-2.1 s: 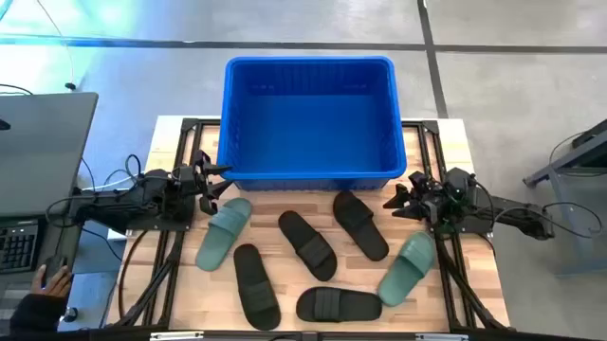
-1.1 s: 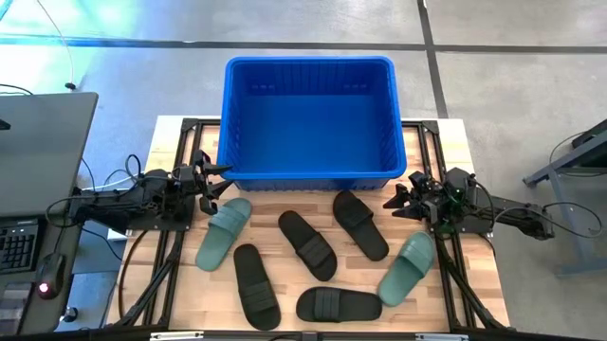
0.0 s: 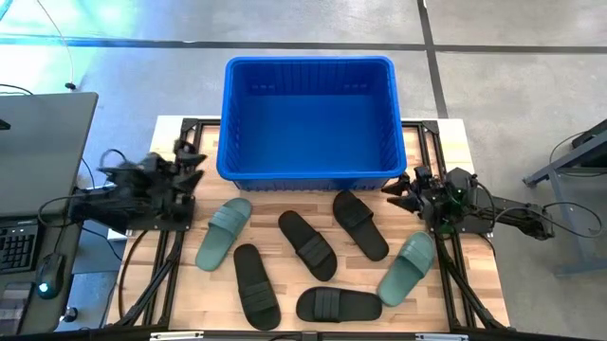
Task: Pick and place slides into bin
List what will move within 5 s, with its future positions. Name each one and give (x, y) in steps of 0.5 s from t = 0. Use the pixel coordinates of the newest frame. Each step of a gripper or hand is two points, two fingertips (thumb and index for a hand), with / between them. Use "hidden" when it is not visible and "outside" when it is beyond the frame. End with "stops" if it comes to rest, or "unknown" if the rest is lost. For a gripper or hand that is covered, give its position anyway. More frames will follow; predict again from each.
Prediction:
black slide sandal: (359, 224) (359, 224) (359, 224) (359, 224) (359, 224) (359, 224) (359, 224) (358, 223) (356, 222) (355, 225) (341, 246)
robot's left gripper: (206, 158)/(204, 171) (219, 145)/(217, 162) (289, 163)/(284, 178) (306, 179)/(301, 192) (282, 162)/(282, 177) (263, 171)/(263, 188) (262, 173)/(263, 191) (263, 181)/(262, 198) (263, 190)/(260, 207) stops
robot's right gripper: (387, 197)/(381, 188) (459, 180)/(441, 167) (428, 174)/(414, 160) (375, 180)/(375, 173) (378, 220)/(365, 207) (383, 261)/(383, 243) (370, 235)/(366, 221) (346, 225)/(347, 211) (343, 230)/(345, 216) (345, 224)/(346, 220) (342, 247)/(342, 246)

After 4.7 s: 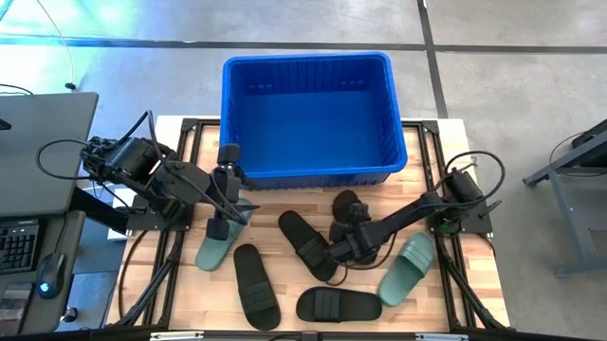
black slide sandal: (355, 227) (332, 258) (317, 185) (307, 113) (327, 105) (328, 120) (324, 124) (320, 127) stops
black slide sandal: (308, 245) (302, 249) (296, 252) (291, 254) stops
robot's left gripper: (263, 190)/(261, 207) (263, 195)/(261, 212) (252, 227)/(247, 244) (256, 218)/(252, 234) (262, 194)/(262, 211) (263, 186)/(264, 203) (262, 186)/(264, 203) (263, 190)/(263, 208) (262, 195)/(262, 212) (269, 222)/(267, 238) (273, 235)/(269, 250)
robot's right gripper: (347, 230)/(347, 229) (328, 249)/(328, 248) (308, 202)/(308, 202) (320, 102)/(320, 102) (331, 95)/(331, 95) (331, 112)/(332, 108) (327, 115)/(331, 105) (310, 114)/(315, 104) (303, 172)/(301, 163) (350, 242)/(346, 228) (353, 297)/(344, 285)

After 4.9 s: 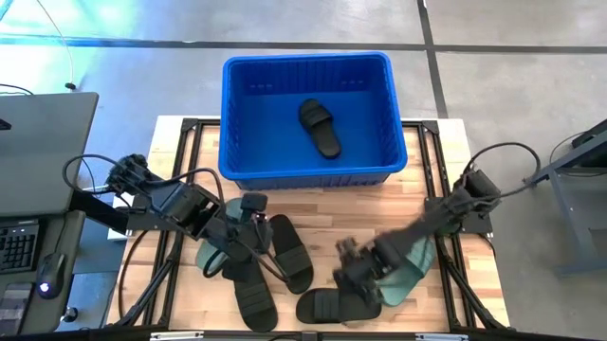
black slide sandal: (339, 305) (339, 305) (336, 304) (339, 291) (347, 278) (363, 235) (376, 142) (362, 92) (347, 108) (346, 121) (345, 120)
robot's left gripper: (272, 236)/(268, 252) (273, 234)/(269, 250) (276, 233)/(272, 249) (277, 230)/(273, 246) (277, 227)/(275, 242) (277, 227)/(276, 243) (281, 206)/(281, 222) (282, 134)/(285, 149) (280, 121)/(281, 137) (277, 132)/(277, 147) (276, 133)/(276, 148)
robot's right gripper: (351, 288)/(344, 274) (341, 303)/(333, 293) (329, 297)/(321, 288) (330, 291)/(330, 290) (348, 265)/(348, 265) (357, 234)/(357, 234) (404, 113)/(404, 113) (375, 79)/(375, 79) (346, 110)/(348, 109) (356, 107)/(366, 105) (344, 111)/(353, 109)

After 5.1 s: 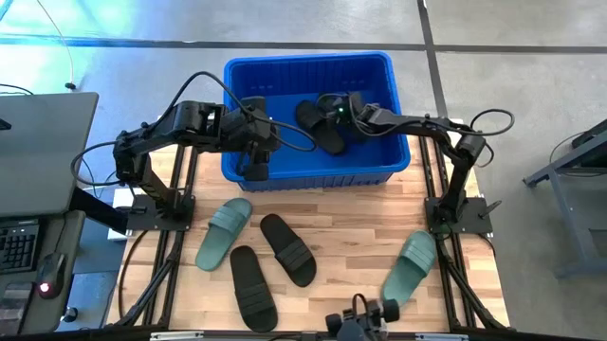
robot's left gripper: (276, 133)/(276, 148) (276, 133)/(277, 148) (279, 142)/(280, 156) (281, 201)/(276, 215) (271, 251)/(267, 266) (267, 266)/(264, 281) (267, 269)/(264, 284) (271, 272)/(269, 287) (274, 274)/(272, 290) stops
robot's right gripper: (342, 110)/(350, 109) (350, 112)/(358, 111) (327, 96)/(334, 92) (361, 180)/(362, 173) (398, 241)/(403, 234) (412, 260)/(417, 252) (416, 262)/(420, 254) (407, 266)/(412, 258) (414, 262)/(419, 254) (412, 267)/(416, 259) (417, 258)/(422, 251)

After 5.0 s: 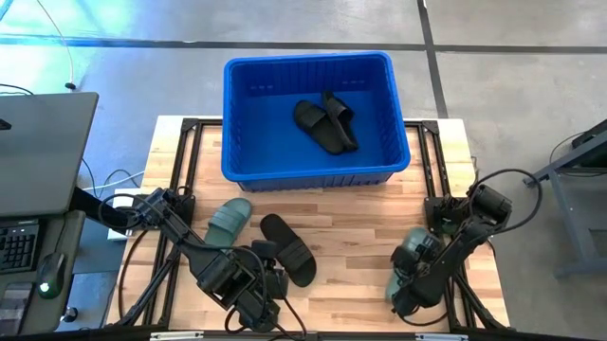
green slide sandal: (409, 265) (399, 278) (367, 244) (307, 162) (283, 127) (285, 120) (291, 117) (292, 124) stops
hand on the right: outside outside outside outside (303, 338)/(312, 330) (310, 332)/(320, 320) (318, 323)/(329, 308) (318, 320)/(328, 304) (319, 325)/(329, 310) outside outside
robot's left gripper: (276, 275)/(273, 290) (283, 281)/(281, 298) (282, 253)/(282, 271) (260, 197)/(262, 215) (252, 172)/(256, 189) (254, 175)/(256, 191) (254, 175)/(256, 191) (254, 172)/(256, 188) (254, 173)/(256, 189) (254, 198)/(252, 214) (231, 227)/(228, 240)
robot's right gripper: (417, 258)/(422, 251) (416, 261)/(416, 259) (366, 234)/(366, 233) (317, 135)/(317, 135) (281, 100)/(281, 99) (285, 115)/(287, 111) (310, 113)/(315, 107) (297, 112)/(301, 105) (298, 118)/(302, 110) (284, 99)/(288, 91) (306, 138)/(308, 130)

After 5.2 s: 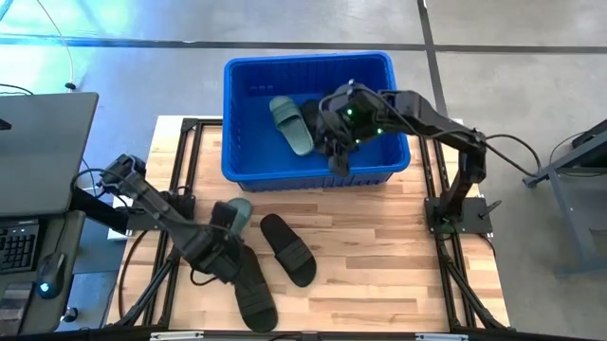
green slide sandal: (224, 233) (224, 233) (224, 235) (230, 240) (259, 190) (264, 128) (265, 121) (259, 121) (255, 124) stops
robot's left gripper: (224, 226)/(219, 237) (219, 219)/(217, 230) (222, 220)/(222, 222) (231, 231)/(231, 231) (257, 159)/(257, 159) (252, 105)/(252, 106) (254, 107)/(255, 108) (249, 108)/(251, 112) (249, 108)/(253, 119) (271, 92)/(275, 103) (279, 126)/(281, 139)
robot's right gripper: (314, 152)/(314, 144) (303, 149)/(305, 139) (297, 143)/(299, 134) (299, 144)/(300, 135) (315, 165)/(316, 156) (310, 190)/(311, 184) (315, 199)/(316, 194) (314, 198)/(315, 193) (314, 199)/(315, 195) (313, 215)/(313, 209) (316, 249)/(315, 243)

